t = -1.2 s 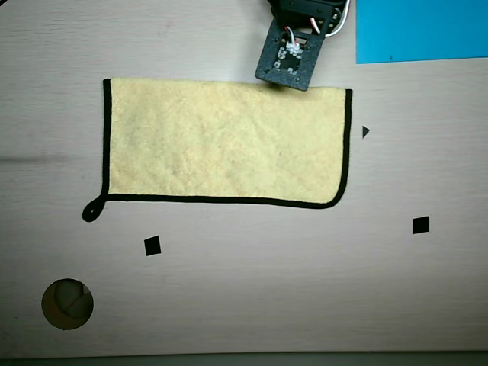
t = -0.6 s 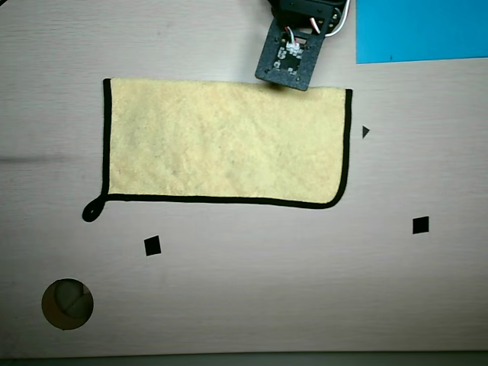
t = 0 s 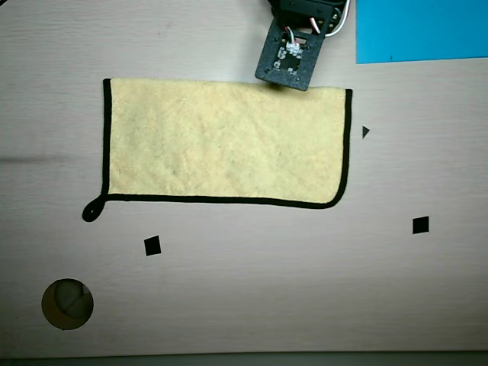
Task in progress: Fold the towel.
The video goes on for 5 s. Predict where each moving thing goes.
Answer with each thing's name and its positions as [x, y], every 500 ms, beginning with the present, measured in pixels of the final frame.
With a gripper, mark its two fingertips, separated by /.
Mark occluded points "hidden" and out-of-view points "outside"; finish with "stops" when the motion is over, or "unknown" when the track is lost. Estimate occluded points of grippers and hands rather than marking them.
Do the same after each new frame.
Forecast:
gripper: [292, 44]/[292, 44] [292, 44]/[292, 44] [291, 43]/[292, 44] [291, 45]/[291, 45] [220, 57]/[219, 58] [173, 61]/[162, 73] [149, 75]/[131, 93] [150, 95]/[138, 111] [143, 100]/[143, 100] [136, 106]/[136, 106] [179, 113]/[179, 113]

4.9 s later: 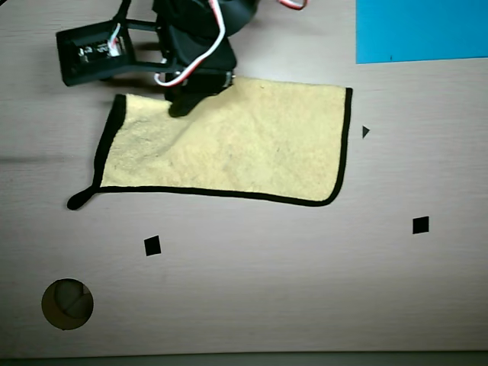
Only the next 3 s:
yellow towel with black trim: [226, 141] [251, 143] [269, 144] [285, 143] [293, 139] [296, 136] [297, 136]
gripper: [166, 111]/[166, 111] [213, 109]/[213, 109] [264, 125]/[264, 125] [304, 107]/[304, 107] [310, 89]/[310, 89] [324, 89]/[330, 94] [335, 62]/[347, 75]

